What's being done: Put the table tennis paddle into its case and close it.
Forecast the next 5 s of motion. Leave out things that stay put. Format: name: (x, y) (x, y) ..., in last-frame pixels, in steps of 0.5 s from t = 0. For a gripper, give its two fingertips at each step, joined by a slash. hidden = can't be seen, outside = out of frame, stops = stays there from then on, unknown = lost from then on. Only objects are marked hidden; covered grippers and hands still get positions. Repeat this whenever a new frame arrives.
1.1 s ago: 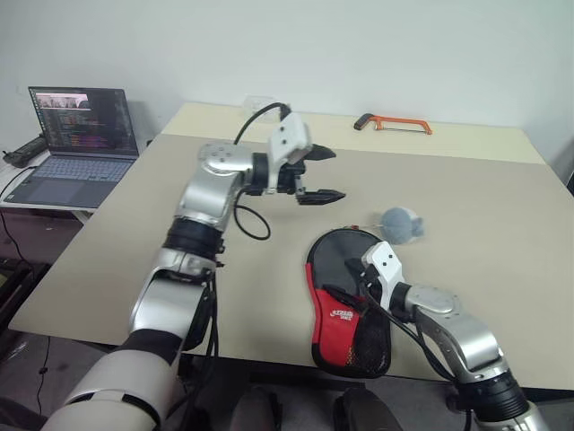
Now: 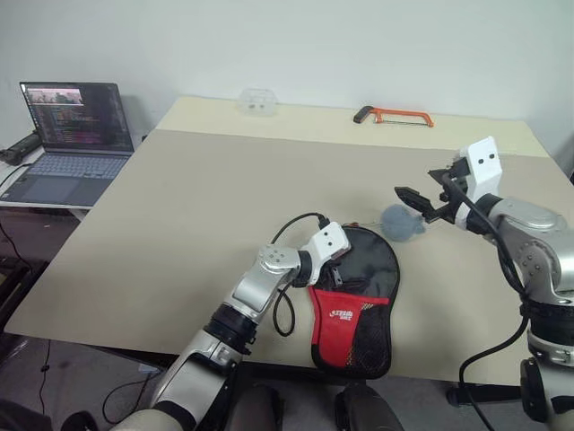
blue plush zipper charm: (401, 224) (401, 224) (403, 223) (415, 221) (426, 218) (448, 250) (450, 293) (448, 339) (446, 375) (448, 359) (451, 343)
right gripper: (395, 189)/(428, 172) (386, 207)/(418, 189) (382, 222)/(413, 201) (400, 219)/(419, 206) (418, 216)/(424, 211) (439, 250)/(445, 244) (441, 297)/(448, 287) (443, 346)/(448, 330) (446, 384)/(445, 360) (447, 371)/(443, 340) (447, 358)/(441, 319)

